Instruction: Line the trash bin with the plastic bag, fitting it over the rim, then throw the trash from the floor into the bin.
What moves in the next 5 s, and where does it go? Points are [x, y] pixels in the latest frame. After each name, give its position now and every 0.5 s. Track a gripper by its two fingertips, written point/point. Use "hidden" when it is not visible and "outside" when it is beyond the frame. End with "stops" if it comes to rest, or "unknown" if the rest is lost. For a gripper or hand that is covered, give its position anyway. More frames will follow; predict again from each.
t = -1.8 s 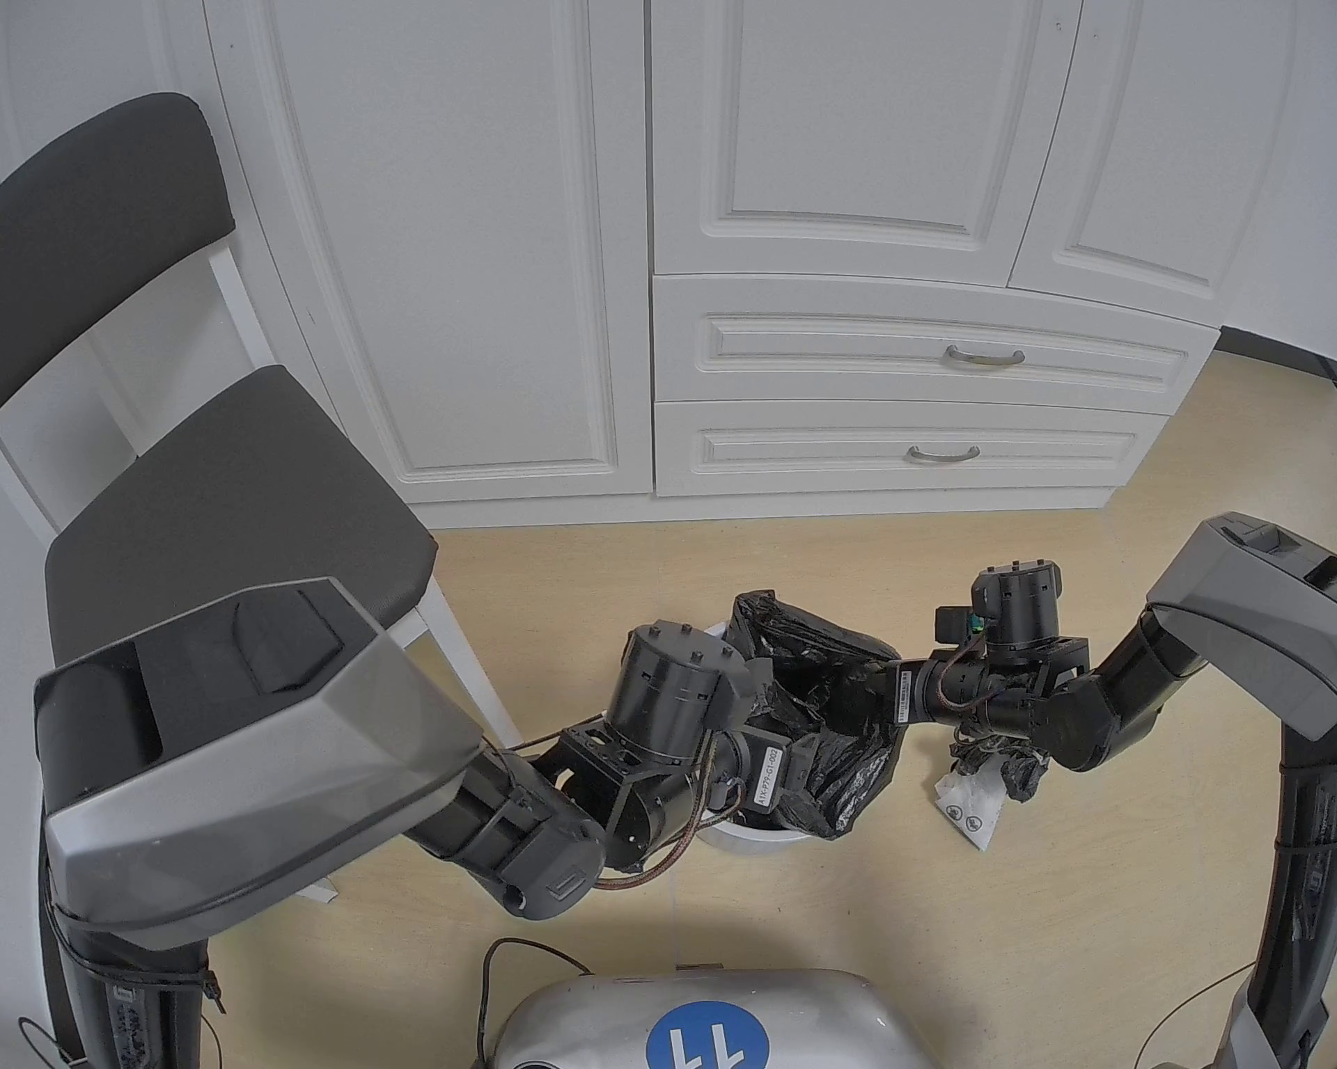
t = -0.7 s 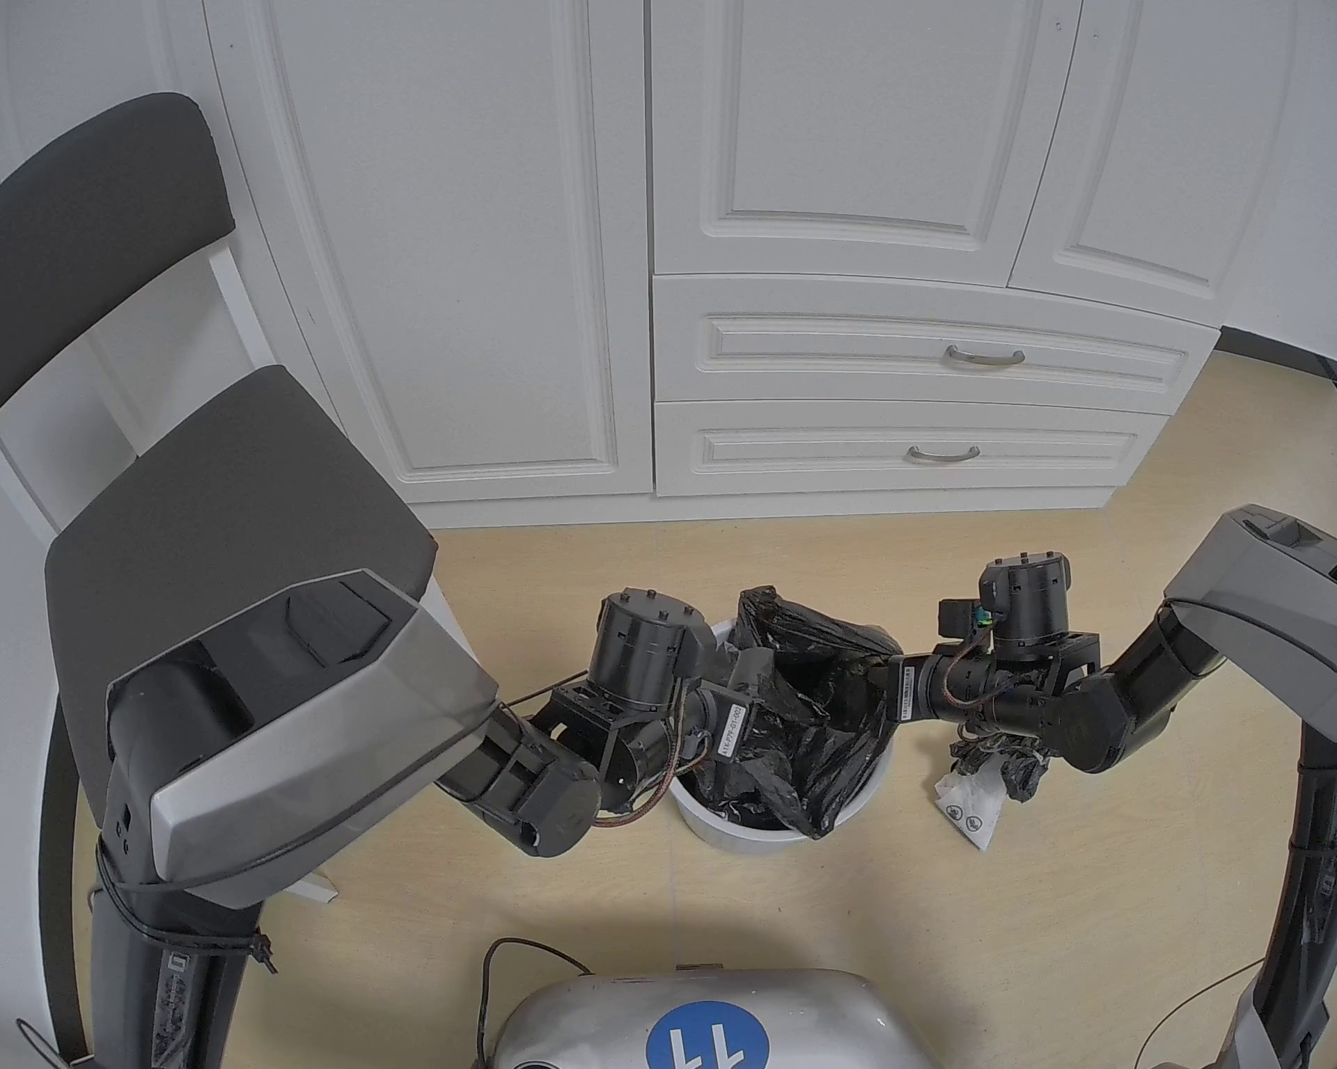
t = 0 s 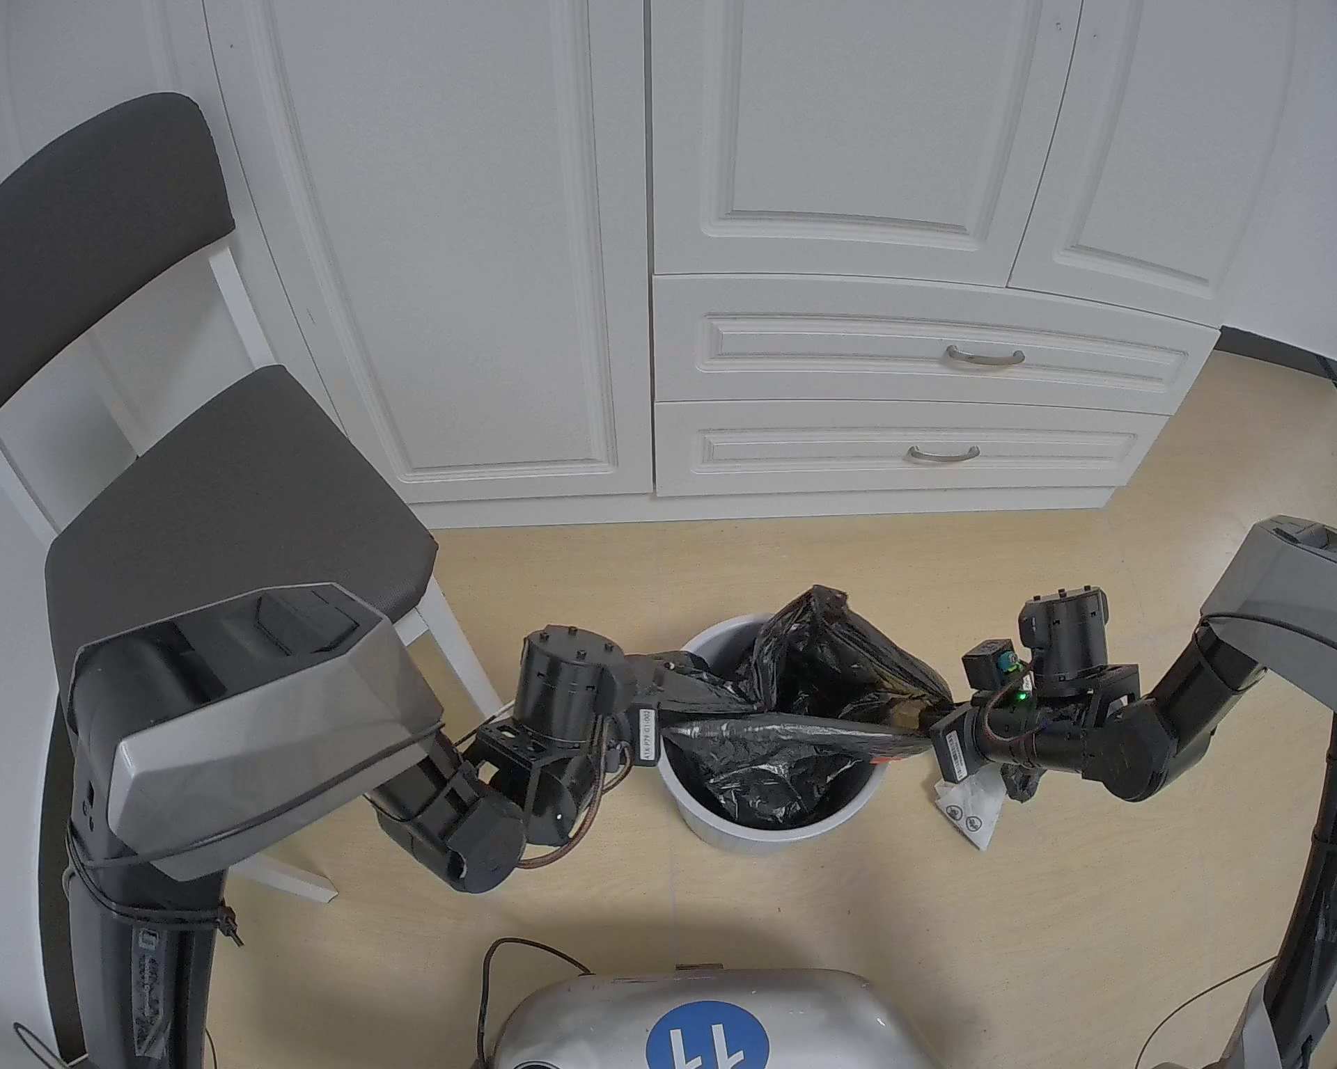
black plastic bag: [798, 712] [800, 729] [791, 760] [781, 760] [783, 765] [781, 774] [781, 781] [777, 783] [773, 785] [758, 776] [743, 766]
robot's left gripper: [611, 693]/[617, 693] [598, 751]/[604, 751] [603, 821]/[609, 822] [614, 818]/[619, 819] [568, 814]/[638, 832] [544, 817]/[655, 873] [599, 779]/[710, 832] [690, 699]/[797, 751] [701, 726]/[798, 776] [743, 766]/[749, 769] [650, 668]/[656, 671]
robot's right gripper: [926, 719]/[930, 717] [934, 756]/[938, 753] [933, 800]/[936, 797] [905, 810]/[910, 804] [887, 815]/[954, 747] [879, 784]/[951, 720] [871, 775]/[945, 716] [867, 777]/[941, 720] [868, 780]/[942, 723] [872, 778]/[945, 722] [868, 767]/[943, 711]

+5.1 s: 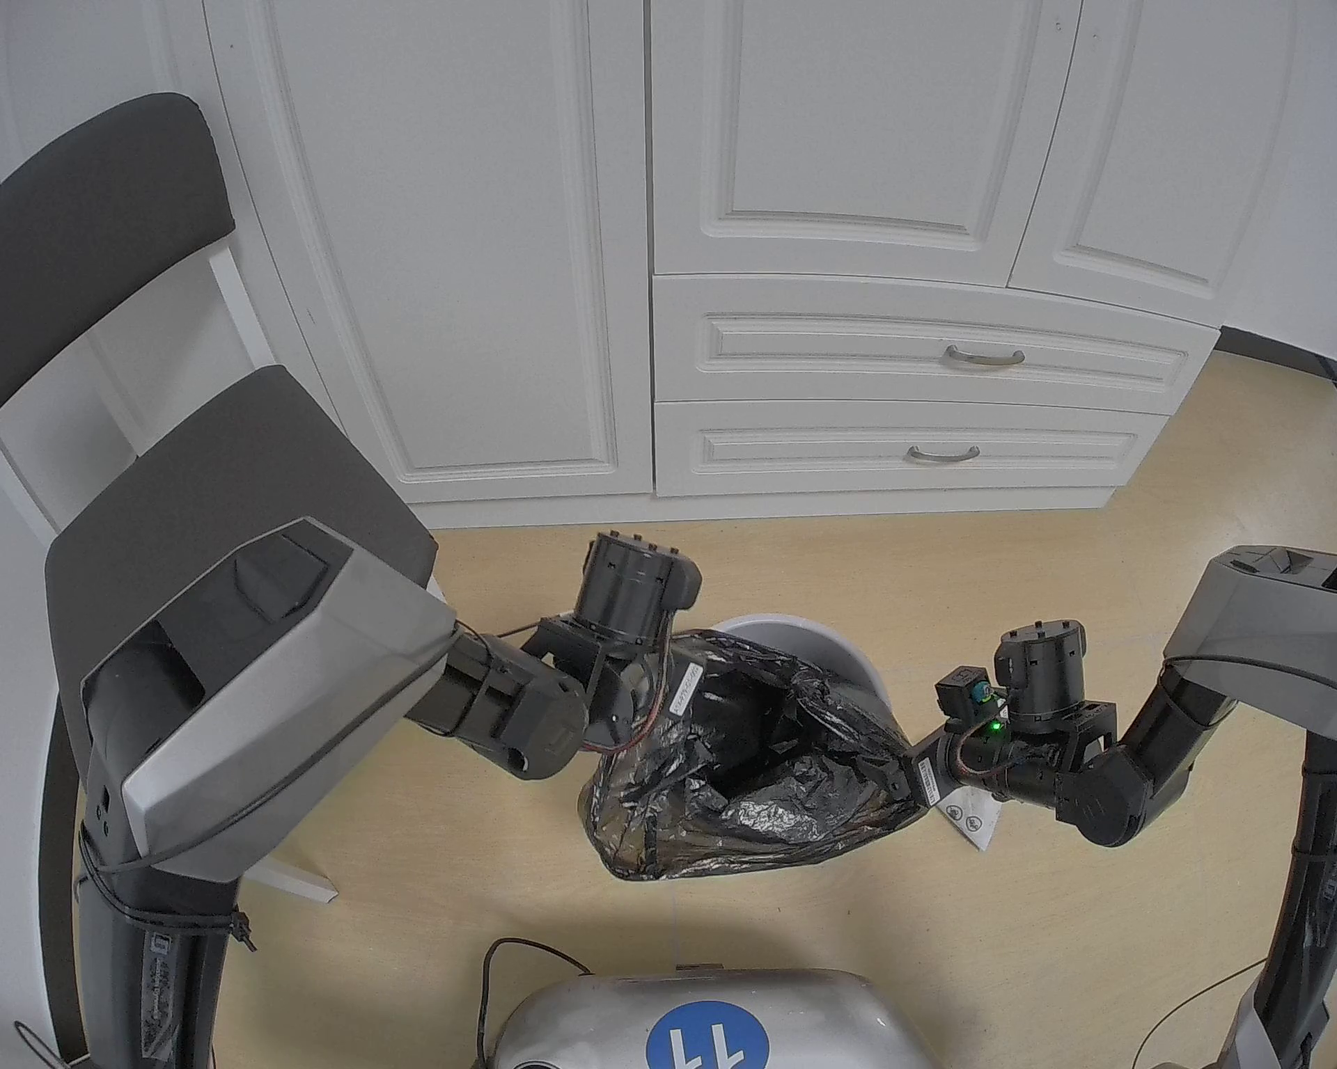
black plastic bag: [739, 764] [737, 743] [739, 739] [744, 745] [749, 733] [762, 722] stops
robot's left gripper: [645, 644]/[651, 647] [645, 606]/[651, 607] [639, 594]/[649, 598] [592, 613]/[688, 653] [571, 589]/[676, 629] [557, 589]/[665, 628] [547, 591]/[656, 628] [552, 598]/[661, 636] [597, 641]/[698, 686] [572, 627]/[663, 667] [532, 614]/[622, 649]
robot's right gripper: [864, 761]/[940, 706] [835, 749]/[914, 696] [812, 756]/[893, 699] [797, 762]/[879, 704] [841, 719]/[852, 713] [875, 629]/[879, 628] [879, 596]/[883, 596] [871, 619]/[887, 617] [864, 619]/[948, 602] [900, 599]/[982, 582] [904, 597]/[986, 580]

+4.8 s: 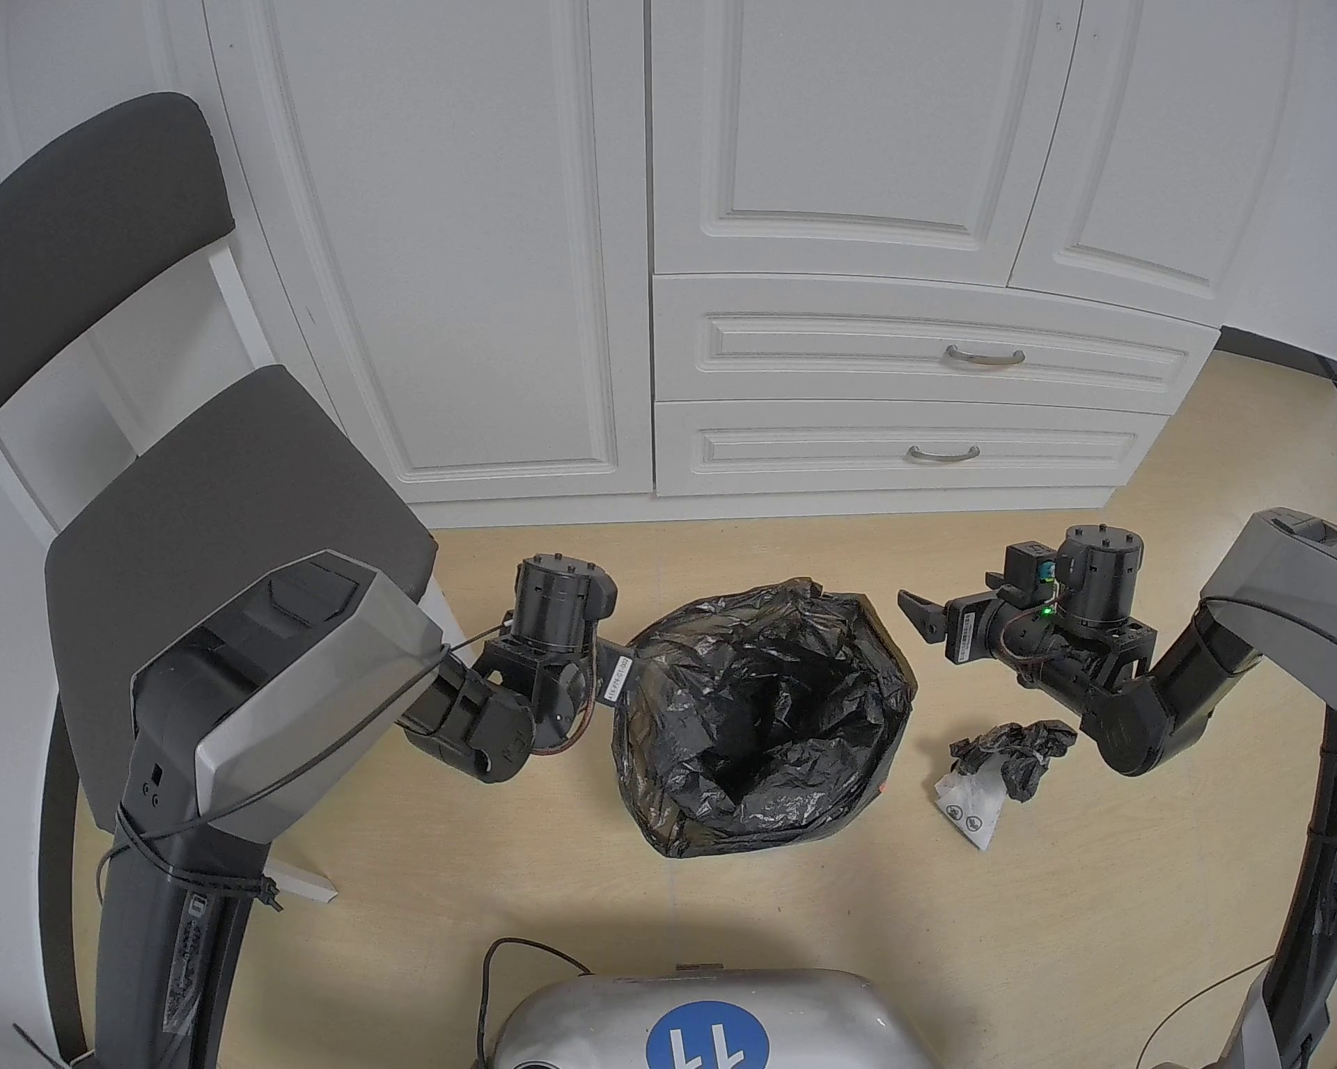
black plastic bag: [762, 716] [761, 718] [759, 720] [761, 723] [764, 726] [767, 729] [767, 729] [774, 733] [777, 744] [770, 755] [779, 761]
white trash bin: [769, 733] [769, 733] [769, 733] [769, 733] [769, 733] [769, 733] [769, 733] [775, 737] [778, 747] [771, 755] [777, 761]
robot's left gripper: [540, 615]/[631, 651] [519, 607]/[606, 639] [528, 607]/[615, 636] [545, 576]/[636, 603] [552, 574]/[642, 599] [557, 578]/[646, 604] [560, 602]/[654, 631] [515, 634]/[622, 668] [513, 608]/[625, 639] stops
robot's right gripper: [904, 597]/[986, 579] [904, 601]/[987, 581] [869, 652]/[951, 625] [858, 663]/[937, 639] [875, 624]/[951, 618] [877, 666]/[950, 659] [894, 652]/[972, 636] [878, 760]/[953, 708] [873, 762]/[946, 720] [880, 730]/[956, 694] [924, 730]/[998, 684]

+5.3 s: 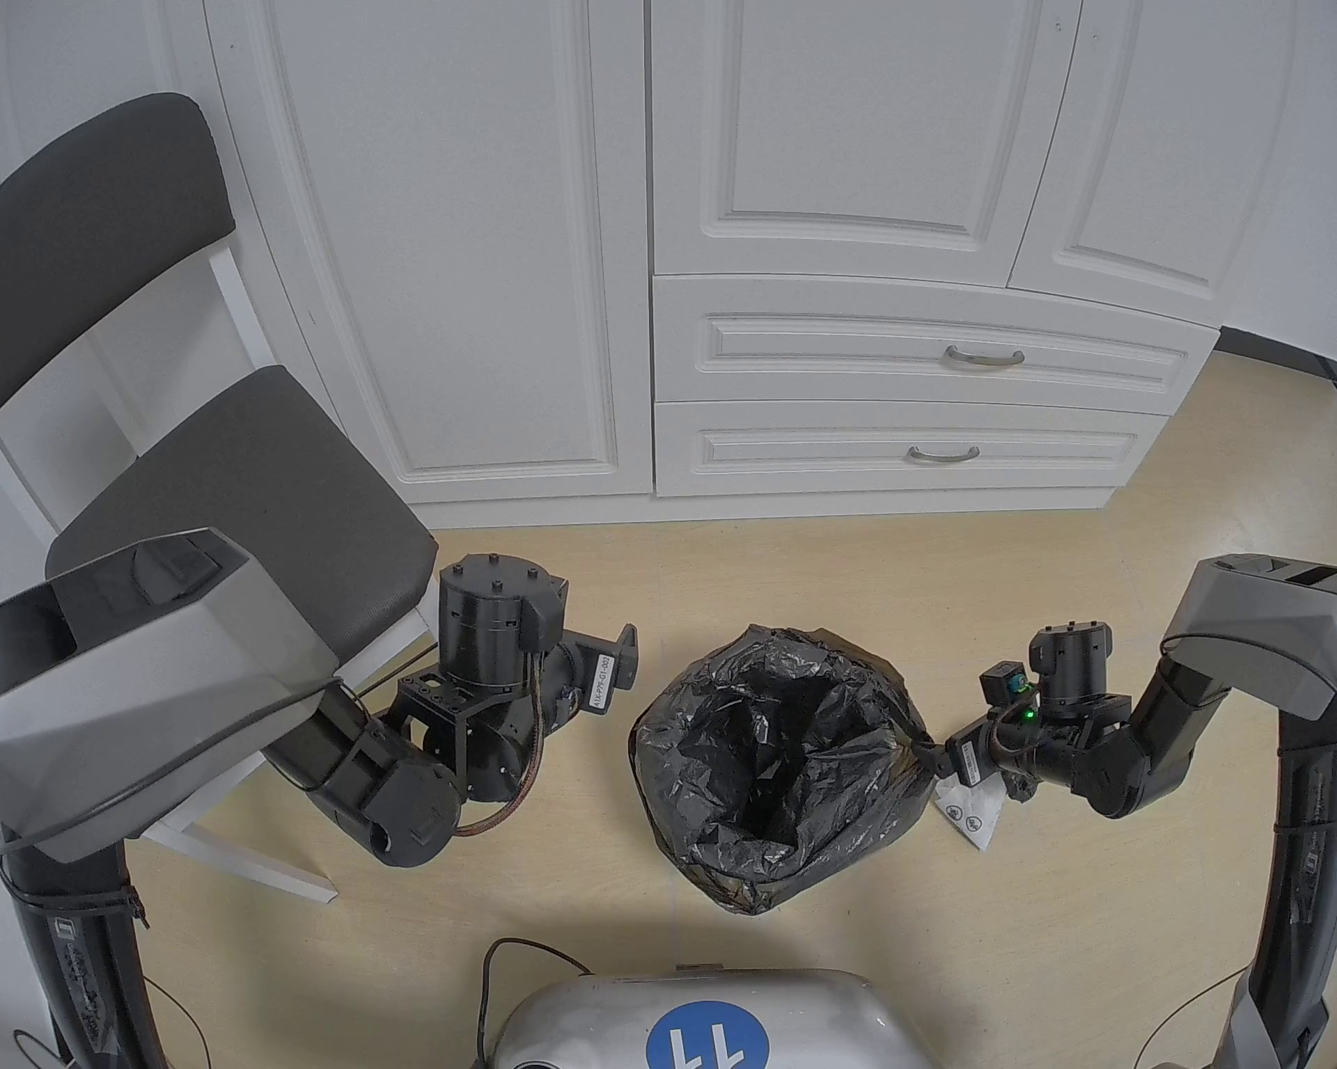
robot's left gripper: [514, 601]/[627, 631] [514, 592]/[627, 619] [503, 594]/[617, 617] [502, 618]/[618, 640] [514, 655]/[626, 680] [561, 679]/[663, 699] [577, 684]/[674, 689] [579, 712]/[669, 715] [568, 688]/[660, 686] [543, 653]/[636, 648] [553, 670]/[642, 664]
robot's right gripper: [917, 746]/[989, 701] [882, 702]/[956, 682] [869, 629]/[943, 635] [873, 681]/[945, 685] [913, 646]/[981, 656] [906, 651]/[983, 656] [934, 673]/[1012, 682] [954, 668]/[1029, 679] [958, 666]/[1033, 677] [955, 669]/[1031, 680] [953, 675]/[1028, 685]

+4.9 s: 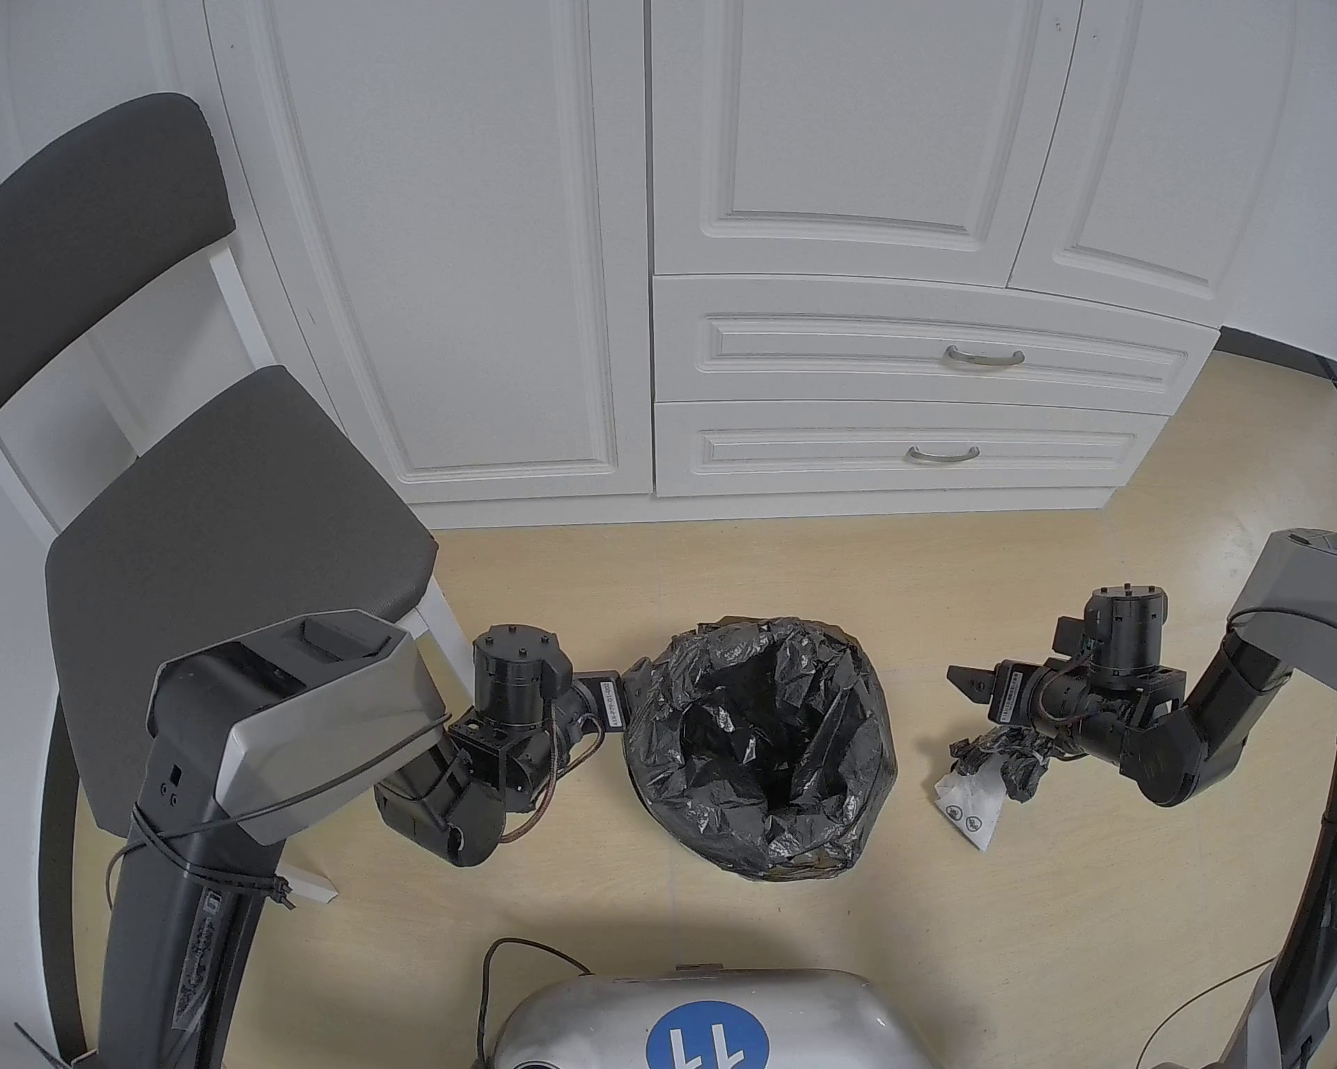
robot's left gripper: [554, 668]/[644, 663] [546, 685]/[632, 679] [546, 667]/[633, 658] [563, 684]/[651, 678] [559, 697]/[644, 691] [557, 694]/[643, 685] [552, 687]/[639, 678] [561, 685]/[649, 677] [554, 691]/[640, 683] [560, 714]/[644, 708] [540, 690]/[625, 682]
robot's right gripper: [953, 674]/[1029, 683] [951, 681]/[1026, 689] [952, 680]/[1028, 688] [952, 681]/[1027, 690] [953, 683]/[1029, 692] [954, 681]/[1029, 690] [955, 680]/[1030, 689] [955, 679]/[1030, 688] [955, 681]/[1030, 690] [956, 686]/[1031, 693] [966, 719]/[1040, 716]

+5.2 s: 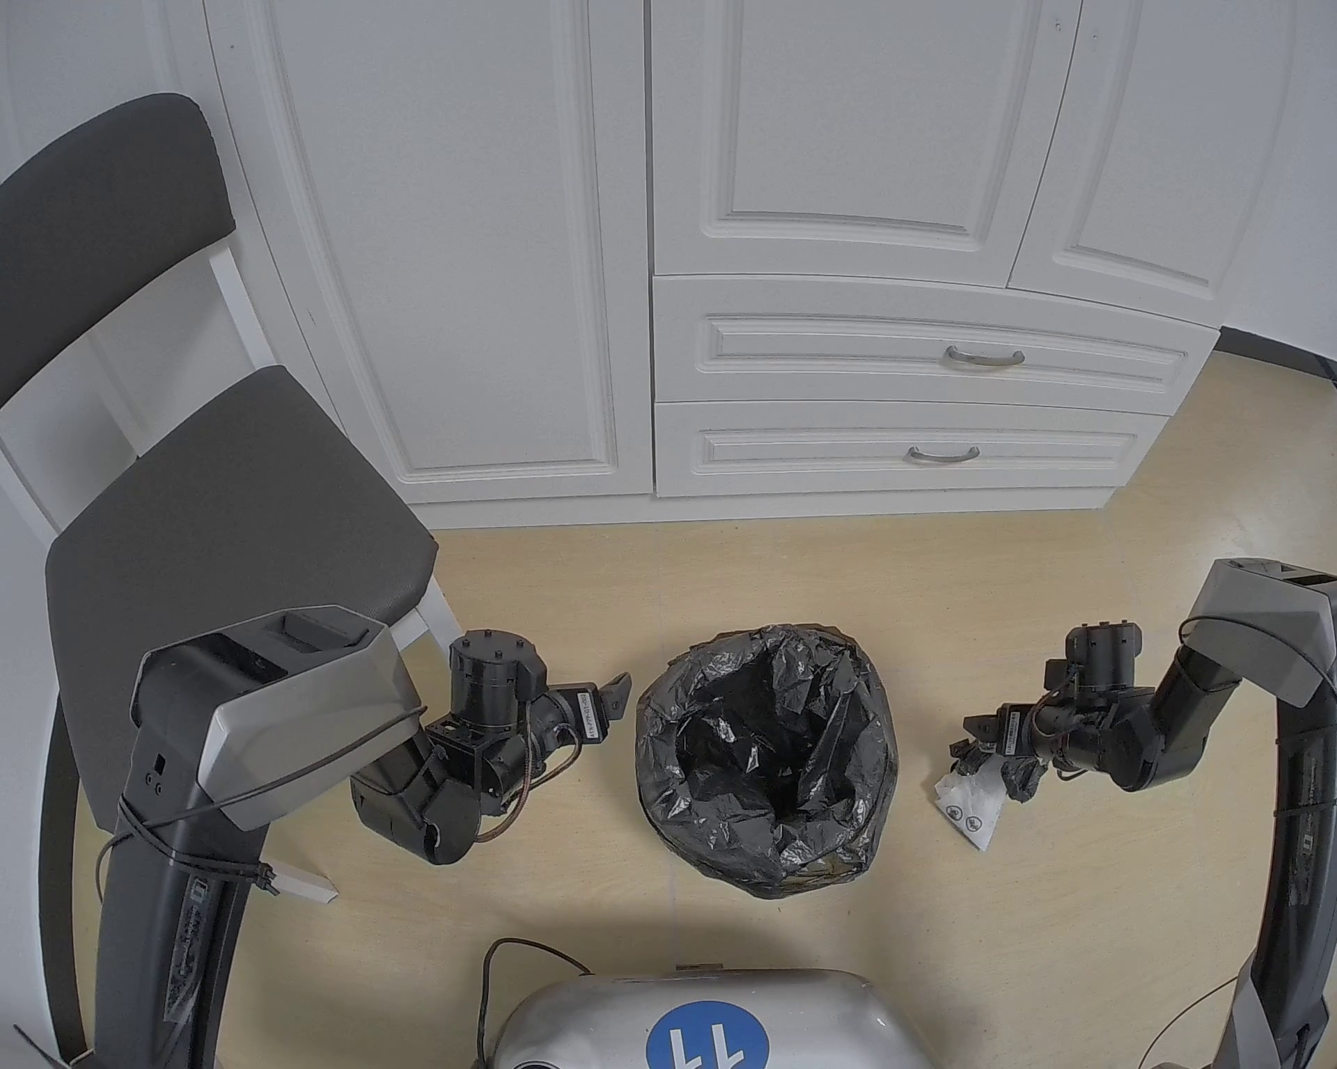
crumpled black and white wrapper: [994, 777] [994, 777] [994, 777] [989, 783] [984, 781] [979, 760] [967, 744] [955, 737] [969, 745] [992, 697] [1024, 645]
robot's left gripper: [538, 686]/[625, 680] [536, 682]/[627, 679] [542, 669]/[637, 673] [544, 665]/[639, 671] [541, 658]/[638, 665] [528, 625]/[630, 638] [533, 586]/[645, 605] [515, 618]/[633, 643] [514, 623]/[644, 650] [444, 599]/[594, 631] [216, 574]/[344, 577]
robot's right gripper: [969, 723]/[1040, 722] [974, 712]/[1041, 710] [971, 718]/[1034, 714] [962, 780]/[1019, 769] [985, 779]/[992, 778] [981, 743]/[987, 742] [980, 731]/[986, 730] [963, 729]/[969, 728] [976, 736]/[983, 736] [1001, 688]/[1007, 690] [1034, 645]/[1039, 648]

